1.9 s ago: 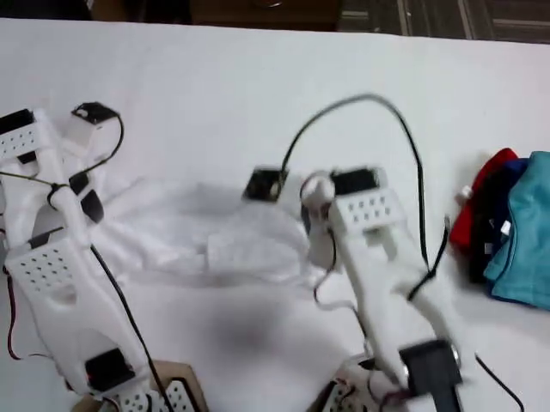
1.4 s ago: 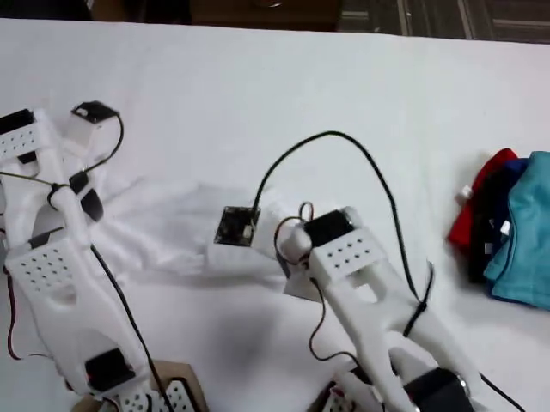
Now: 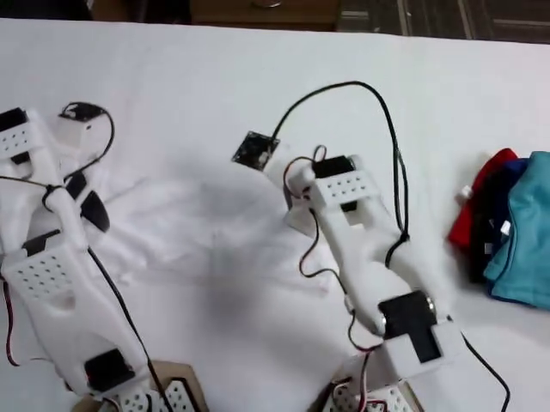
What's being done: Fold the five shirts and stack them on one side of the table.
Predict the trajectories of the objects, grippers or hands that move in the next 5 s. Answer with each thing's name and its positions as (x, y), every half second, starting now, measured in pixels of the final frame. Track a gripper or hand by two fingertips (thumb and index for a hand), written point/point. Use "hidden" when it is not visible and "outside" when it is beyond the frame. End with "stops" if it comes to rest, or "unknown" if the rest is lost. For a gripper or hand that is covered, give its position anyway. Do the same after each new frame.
white shirt: (199, 232) (199, 232) (199, 232) (197, 232) (192, 231) (185, 228) (183, 223) (207, 224) (222, 226) (238, 229) (247, 232)
left gripper: (106, 230)/(64, 227) (100, 226)/(58, 226) (101, 230)/(63, 231) (99, 228)/(69, 230) (92, 220)/(73, 223) (81, 206)/(69, 209) (78, 185)/(69, 188) (138, 178)/(128, 180) (192, 195)/(183, 193) (246, 211)/(238, 206) (281, 227)/(272, 218)
right gripper: (310, 214)/(302, 224) (309, 214)/(301, 224) (308, 214)/(301, 224) (308, 214)/(300, 224) (307, 214)/(300, 223) (307, 214)/(300, 223) (312, 212)/(305, 221) (331, 203)/(323, 211) (349, 199)/(339, 206) (367, 195)/(356, 201) (383, 195)/(371, 199)
hand on the left: outside outside outside outside outside outside outside (170, 42)/(163, 52) (197, 31)/(196, 41) (225, 20)/(230, 30) (242, 13)/(250, 23)
hand on the right: outside outside outside outside outside outside (368, 24)/(375, 43) (226, 67)/(232, 88) outside outside outside

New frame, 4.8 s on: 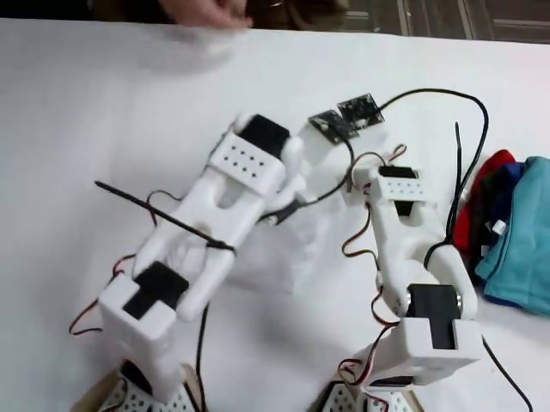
white shirt: (247, 231) (247, 233) (246, 235) (246, 238) (246, 238) (246, 238) (246, 238) (246, 239) (247, 243) stops
left gripper: (278, 221)/(271, 215) (286, 235)/(275, 223) (293, 248)/(279, 232) (300, 262)/(284, 241) (239, 214)/(226, 199) (244, 238)/(227, 222) (242, 266)/(229, 250) (247, 240)/(232, 224) (248, 270)/(235, 253) (222, 241)/(213, 232) (230, 272)/(217, 256)
right gripper: (377, 193)/(366, 198) (391, 197)/(379, 200) (404, 201)/(392, 202) (418, 204)/(406, 204) stops

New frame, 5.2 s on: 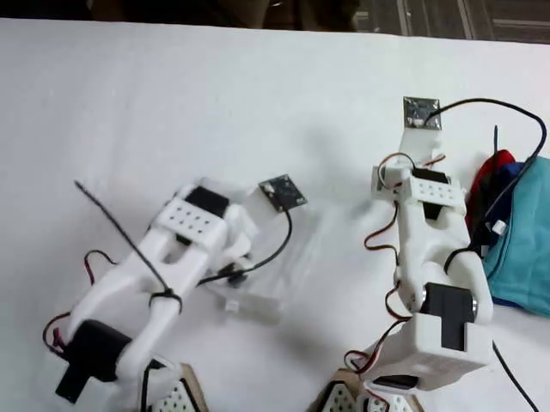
left gripper: (233, 284)/(218, 266) (199, 212)/(189, 200) (46, 202)/(33, 199) (54, 216)/(28, 212) (130, 231)/(87, 218) (182, 258)/(146, 238) (196, 284)/(167, 260) (196, 274)/(173, 255) (199, 271)/(178, 255) (166, 244)/(148, 231) (76, 210)/(63, 204)
right gripper: (414, 202)/(402, 202) (366, 173)/(356, 180) (263, 195)/(258, 205) (258, 184)/(252, 194) (287, 168)/(280, 177) (335, 153)/(326, 162) (353, 148)/(343, 155) (352, 148)/(342, 155) (351, 148)/(341, 155) (325, 148)/(316, 157) (273, 160)/(264, 174)

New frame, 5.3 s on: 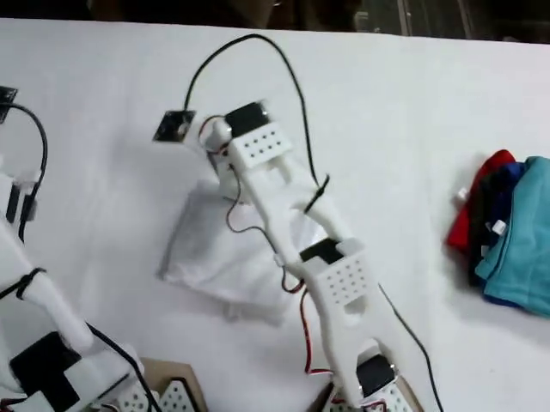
white shirt: (242, 251) (242, 251) (242, 252) (244, 253) (256, 209) (313, 171) (402, 163) (482, 188) (523, 207) (537, 213) (546, 217)
left gripper: (15, 223)/(3, 221) (14, 226)/(2, 223) (12, 229)/(1, 226) (12, 229)/(1, 227) (12, 229)/(1, 227) (11, 224)/(1, 222) (37, 215)/(24, 211) (52, 210)/(39, 205) (62, 213)/(50, 208) (66, 215)/(53, 210) (67, 215)/(54, 210)
right gripper: (250, 175)/(241, 196) (254, 188)/(248, 209) (257, 201)/(255, 223) (259, 212)/(257, 224) (284, 174)/(280, 184) (333, 147)/(327, 156) (432, 158)/(424, 167) (515, 186)/(506, 194) outside outside outside

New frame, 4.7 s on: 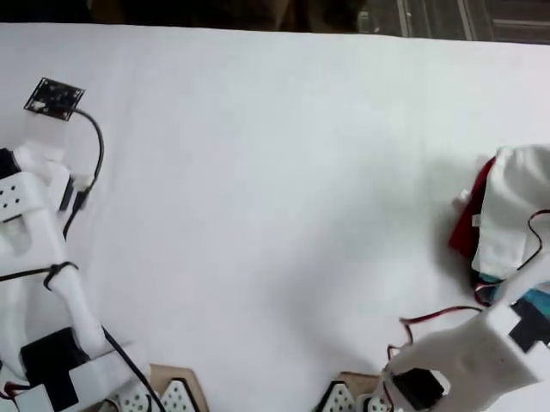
left gripper: (66, 215)/(53, 210) (67, 215)/(54, 210) (72, 214)/(59, 209) (81, 212)/(68, 207) (81, 212)/(68, 207) (78, 213)/(65, 208) (74, 215)/(61, 210) (70, 217)/(57, 212) (62, 228)/(48, 223) (94, 261)/(81, 252) (127, 290)/(114, 280)
right gripper: outside outside outside outside outside outside outside outside outside (496, 196)/(483, 200) (426, 268)/(414, 276)

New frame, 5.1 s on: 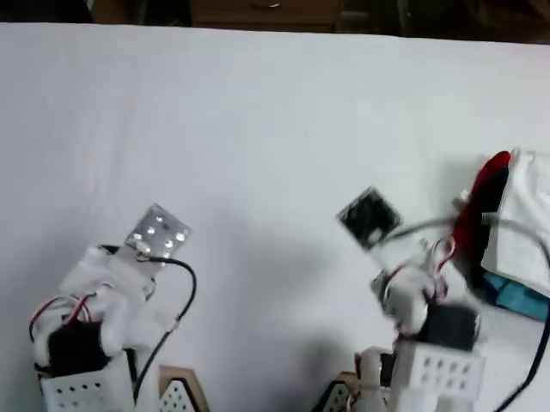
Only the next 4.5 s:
left gripper: (129, 293)/(116, 282) (123, 312)/(109, 303) (148, 298)/(107, 309) (187, 307)/(151, 307) (171, 309)/(148, 306) stops
right gripper: (410, 284)/(399, 294) (397, 306)/(386, 315) (398, 308)/(383, 310) (364, 310)/(350, 315) (359, 309)/(346, 317) stops

